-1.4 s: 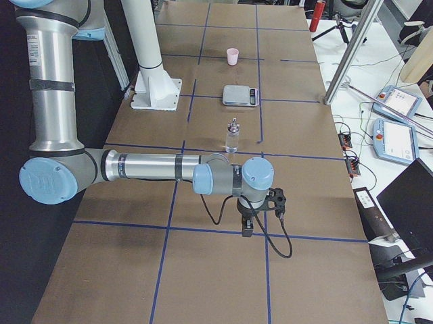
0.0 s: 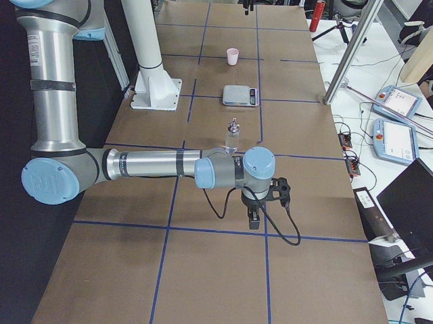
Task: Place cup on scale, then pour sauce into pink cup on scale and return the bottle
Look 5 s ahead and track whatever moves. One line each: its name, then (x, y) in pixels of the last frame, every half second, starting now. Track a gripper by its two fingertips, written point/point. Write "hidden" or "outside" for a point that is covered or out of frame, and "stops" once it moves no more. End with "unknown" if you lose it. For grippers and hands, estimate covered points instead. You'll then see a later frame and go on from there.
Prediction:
pink cup: (233, 57) (233, 57) (233, 57) (233, 57) (233, 57) (233, 57) (233, 57) (235, 57) (241, 57) (246, 59) (243, 68)
robot's left gripper: (252, 13)/(247, 16) (246, 24)/(243, 30) (236, 40)/(236, 46) (235, 46)/(235, 53) (235, 47)/(235, 53) (233, 48)/(234, 55) (232, 50)/(233, 56) (233, 53)/(233, 53) (241, 44)/(241, 45) (244, 58)/(244, 58) (237, 76)/(238, 76)
robot's right gripper: (250, 201)/(252, 225) (254, 195)/(258, 218) (252, 199)/(256, 222) (253, 199)/(256, 223) (253, 199)/(257, 222) (253, 198)/(257, 221) (254, 198)/(257, 221) (254, 197)/(258, 220) (254, 194)/(258, 217) stops

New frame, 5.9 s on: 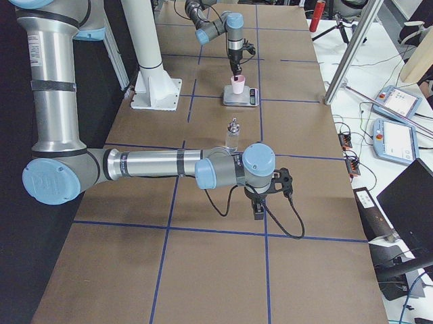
robot's left gripper: (236, 81)/(237, 82) (235, 77)/(238, 81) (241, 54)/(245, 59) (253, 33)/(256, 37) (259, 19)/(260, 24) stops
robot's right gripper: (253, 190)/(257, 214) (255, 189)/(259, 212) (262, 170)/(265, 193) (247, 116)/(246, 136) (227, 103)/(223, 119) (218, 114)/(216, 129) (224, 126)/(223, 141) (229, 132)/(228, 145) (231, 133)/(230, 146) (235, 136)/(234, 149) (239, 135)/(238, 146)

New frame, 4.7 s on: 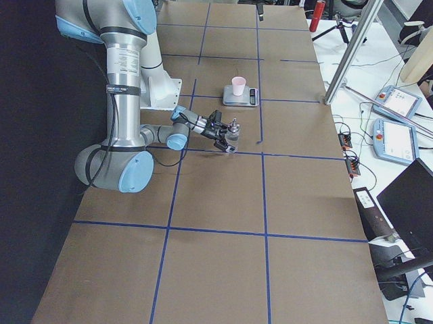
clear glass sauce bottle: (232, 137) (237, 125) (242, 113) (247, 103) (246, 98) (244, 94) (243, 95) (242, 97) (245, 96) (247, 93) (248, 92)
robot's left gripper: (260, 16)/(262, 22) (260, 16)/(261, 22) (260, 16)/(261, 22) (262, 8)/(259, 15) outside outside outside stops
robot's right gripper: (236, 136)/(235, 149) (242, 133)/(242, 141) (247, 118)/(248, 126) (251, 104)/(254, 110) (252, 102)/(256, 104) (249, 100)/(253, 97) (246, 100)/(249, 94) (246, 102)/(249, 95) (249, 100)/(252, 92) (251, 98)/(255, 87) (253, 94)/(257, 82)

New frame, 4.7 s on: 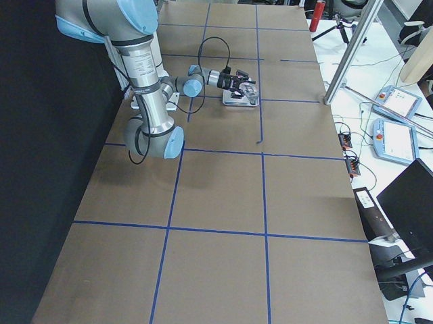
clear glass sauce bottle: (248, 92) (248, 92) (248, 93) (247, 93) (244, 92) (244, 87) (248, 98) (252, 111) (248, 126) (245, 131) (242, 135)
robot's right gripper: (252, 96)/(256, 85) (254, 93)/(257, 81) (254, 94)/(257, 82) (252, 98)/(255, 88) (249, 97)/(252, 90) (248, 91)/(252, 89) (256, 91)/(257, 97) (257, 116)/(256, 125) (254, 126)/(252, 136) (248, 133)/(245, 143) (247, 137)/(244, 146)

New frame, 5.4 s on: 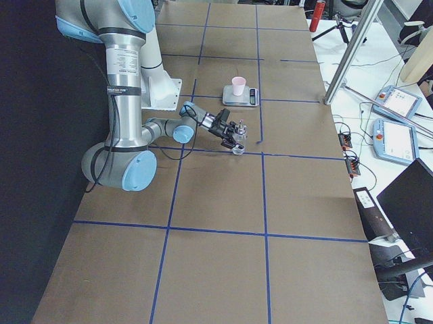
robot's right gripper: (246, 139)/(243, 148) (245, 140)/(242, 149) (244, 136)/(240, 150) (238, 132)/(234, 145) (233, 135)/(230, 148) (226, 130)/(223, 143) (218, 129)/(217, 141) (225, 114)/(226, 129) (244, 137)/(251, 155) (251, 180)/(260, 201) (251, 202)/(258, 225)

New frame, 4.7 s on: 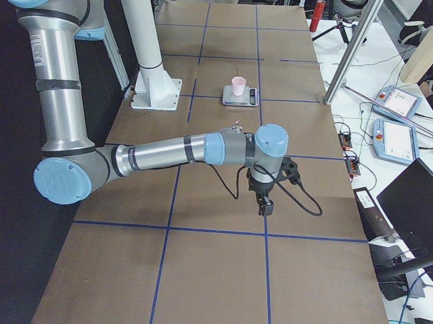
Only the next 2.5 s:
robot's left gripper: outside outside outside/(246, 2) stops
robot's right gripper: (252, 193)/(261, 216) (252, 204)/(258, 227) (251, 203)/(255, 227) stops

